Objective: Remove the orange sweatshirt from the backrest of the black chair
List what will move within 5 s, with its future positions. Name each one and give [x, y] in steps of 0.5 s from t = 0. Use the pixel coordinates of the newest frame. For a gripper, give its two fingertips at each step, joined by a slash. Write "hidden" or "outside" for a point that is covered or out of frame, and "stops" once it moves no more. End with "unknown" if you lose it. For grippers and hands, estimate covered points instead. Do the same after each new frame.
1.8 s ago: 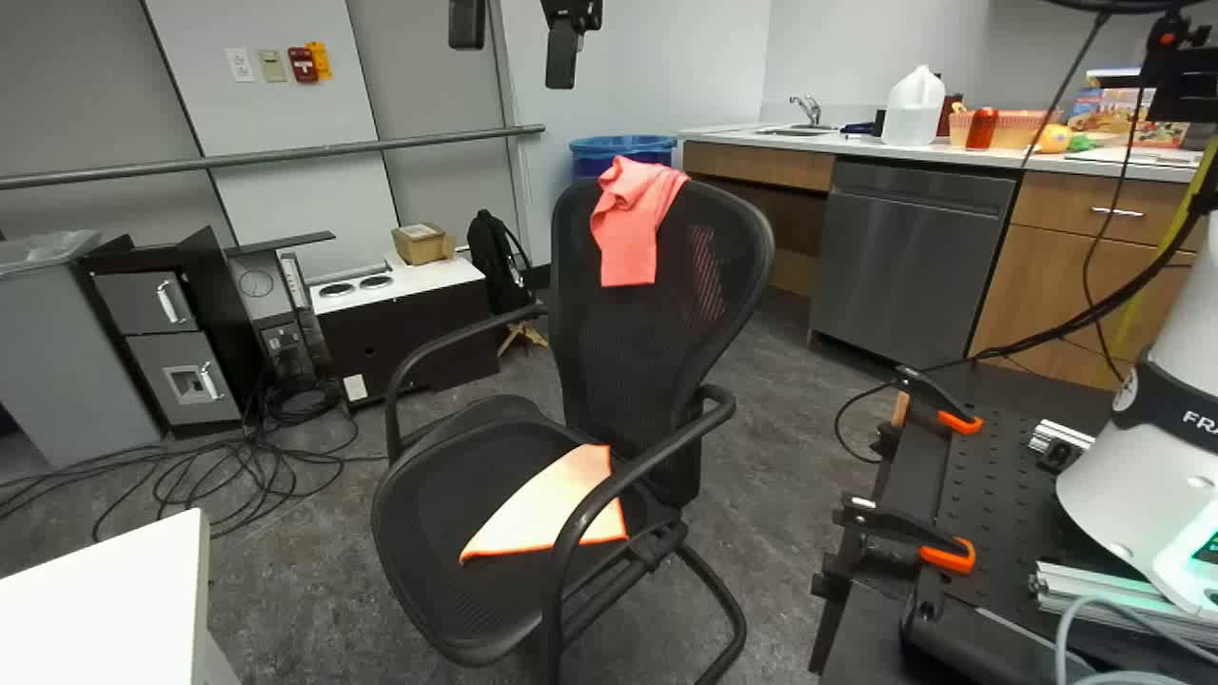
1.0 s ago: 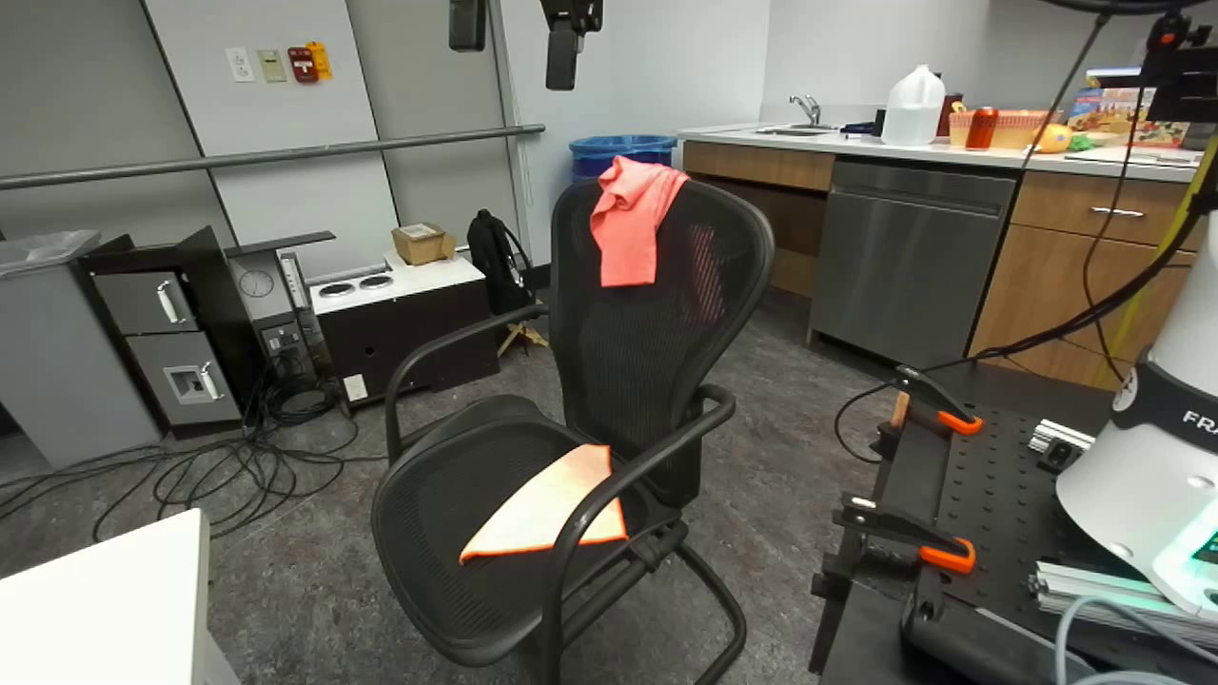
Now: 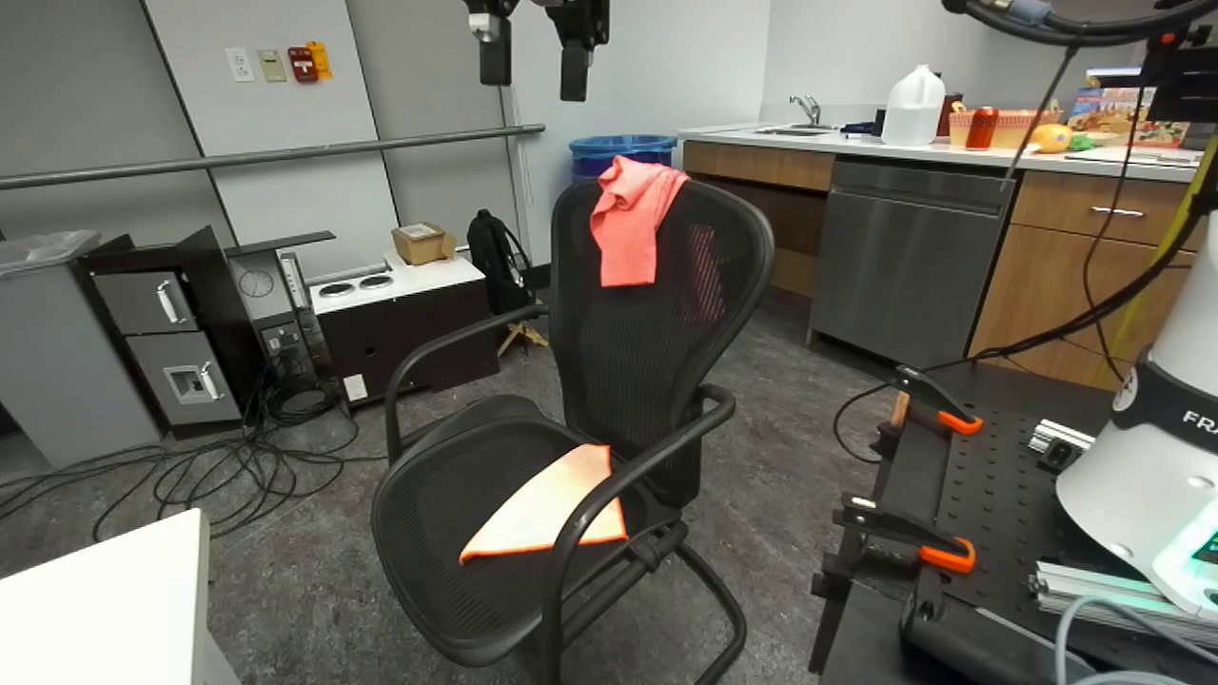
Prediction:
gripper: [571, 99]/[501, 86] [590, 97]/[538, 107] [626, 67]/[584, 92] [662, 34]/[628, 69] [664, 31]/[630, 68] [664, 38]/[631, 75] [657, 78]/[626, 113] [650, 111]/[623, 149] [648, 144]/[624, 182] [644, 163]/[622, 201] [640, 176]/[622, 209]

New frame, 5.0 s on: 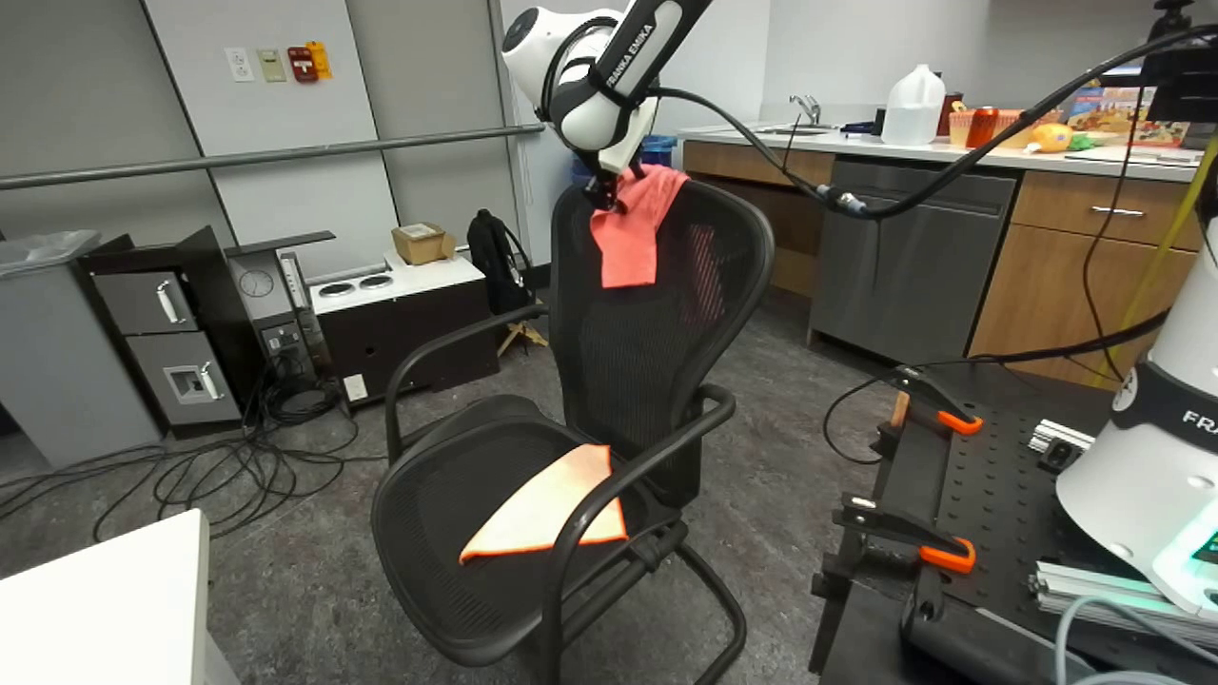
orange sweatshirt: [636, 221] [637, 219] [619, 214] [591, 218] [517, 279] [419, 419] [511, 333] [505, 371] [593, 372] [646, 363] [689, 368]
gripper: [640, 176]/[622, 209] [630, 181]/[624, 191] [598, 166]/[597, 168] [516, 153]/[515, 155] [456, 177]/[454, 179] [449, 183]/[447, 185] [478, 175]/[475, 177] [511, 174]/[508, 176] [588, 190]/[586, 192] [662, 193]/[660, 195] [735, 204]/[734, 206]

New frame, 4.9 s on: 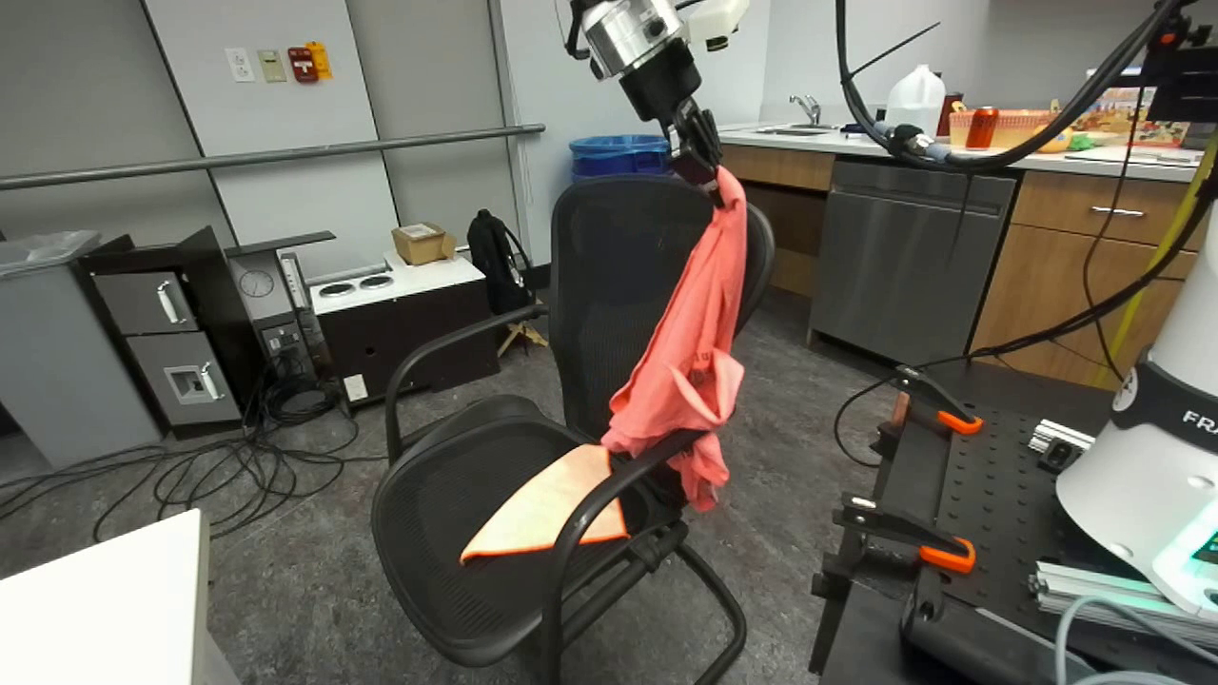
orange sweatshirt: [687, 362] [700, 412] [710, 457] [703, 482] [687, 497] stops
gripper: [725, 200]/[724, 201] [782, 223]/[782, 225] [809, 209]/[811, 224] [801, 195]/[804, 227] [798, 194]/[802, 227] [798, 192]/[801, 225] [784, 195]/[786, 228] [731, 208]/[730, 244] [680, 216]/[674, 254] [652, 219]/[642, 256] [654, 222]/[643, 260]

